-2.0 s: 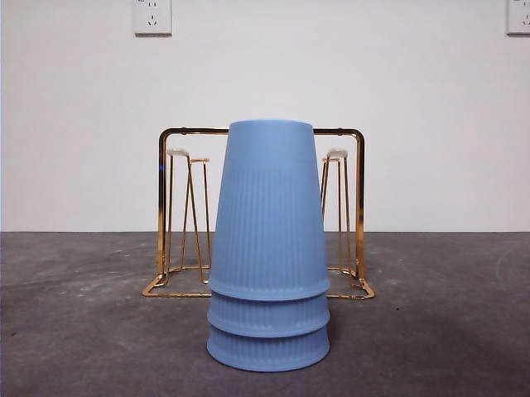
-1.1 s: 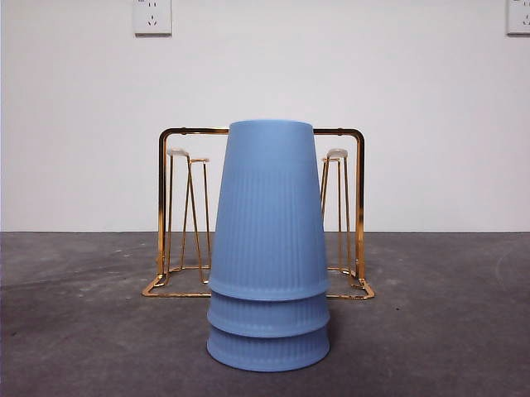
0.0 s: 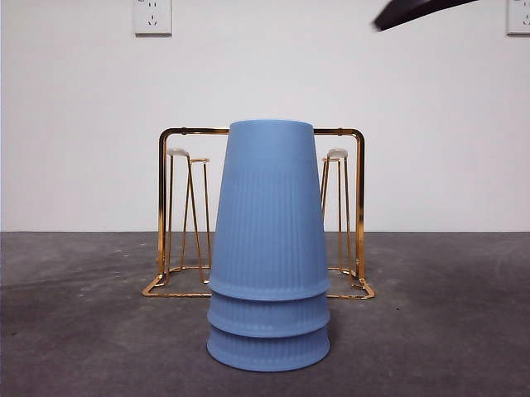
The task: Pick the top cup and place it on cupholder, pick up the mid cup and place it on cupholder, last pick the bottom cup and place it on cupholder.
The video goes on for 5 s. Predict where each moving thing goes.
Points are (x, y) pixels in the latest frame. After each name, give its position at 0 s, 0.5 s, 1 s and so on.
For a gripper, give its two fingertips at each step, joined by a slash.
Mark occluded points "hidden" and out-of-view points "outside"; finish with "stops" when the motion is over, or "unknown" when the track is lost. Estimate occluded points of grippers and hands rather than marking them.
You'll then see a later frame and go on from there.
blue ribbed cup: (269, 212) (269, 212) (269, 212) (270, 201) (282, 138) (325, 39) (343, 120) (336, 192) (335, 204) stops
right gripper: (330, 0)/(375, 26) (224, 89)/(290, 121) (226, 131)/(295, 138) (229, 134)/(298, 131) (246, 69)/(319, 72) (298, 8)/(361, 9) (313, 78)/(367, 74) (304, 146)/(352, 142) (303, 126)/(352, 131) (359, 18)/(412, 50) (436, 23)/(487, 75)

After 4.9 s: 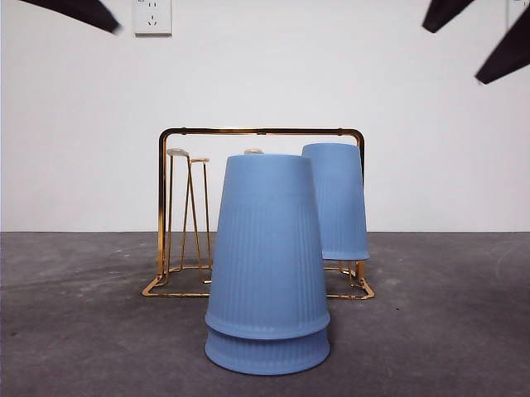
blue ribbed cup: (268, 249) (268, 249) (267, 248) (266, 248) (265, 216) (232, 95) (174, 47) (161, 118) (169, 187) (174, 203) (175, 204)
left gripper: (116, 29)/(170, 0) (229, 145)/(306, 115) (233, 166)/(304, 162) (233, 173)/(302, 178) (232, 144)/(302, 148) (191, 50)/(257, 51) (129, 2)/(192, 0) (128, 68)/(186, 71) (142, 139)/(197, 143) (137, 164)/(199, 163) (113, 95)/(177, 84)
right gripper: (428, 29)/(480, 80) (468, 0)/(514, 57) (472, 0)/(517, 60) (474, 0)/(518, 60) (474, 0)/(518, 60) (474, 0)/(518, 60) (471, 0)/(515, 58) (469, 0)/(513, 57) (469, 0)/(513, 57) (469, 0)/(513, 56) (450, 0)/(494, 46)

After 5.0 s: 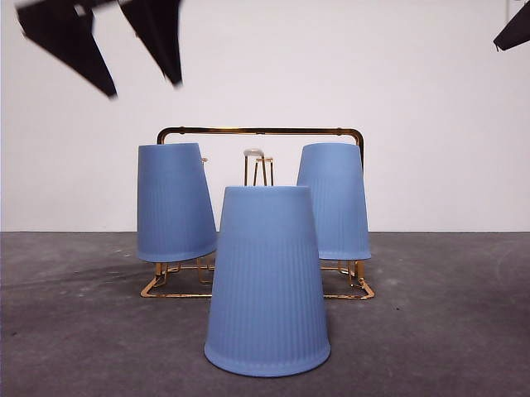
blue ribbed cup: (267, 284) (267, 284) (267, 284) (267, 284) (266, 281) (251, 98) (251, 109) (252, 174) (250, 200) stops
right gripper: (454, 0)/(498, 45) (354, 2)/(407, 59) (257, 89)/(324, 133) (214, 185)/(302, 200) (224, 214)/(303, 213) (223, 50)/(286, 53) (228, 69)/(283, 74) (226, 138)/(281, 138) (225, 140)/(279, 146) outside (410, 0)/(456, 42)

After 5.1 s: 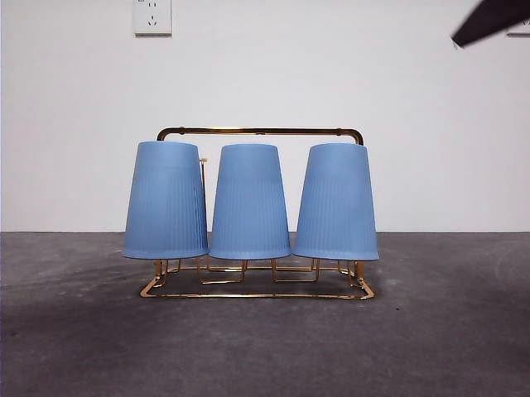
right gripper: (410, 0)/(456, 42) (418, 0)/(460, 17) (410, 0)/(449, 0) (410, 0)/(449, 0) (410, 0)/(449, 0) (410, 0)/(449, 0) (410, 0)/(449, 0) (410, 0)/(449, 0) (409, 0)/(448, 0) (409, 0)/(448, 0) outside

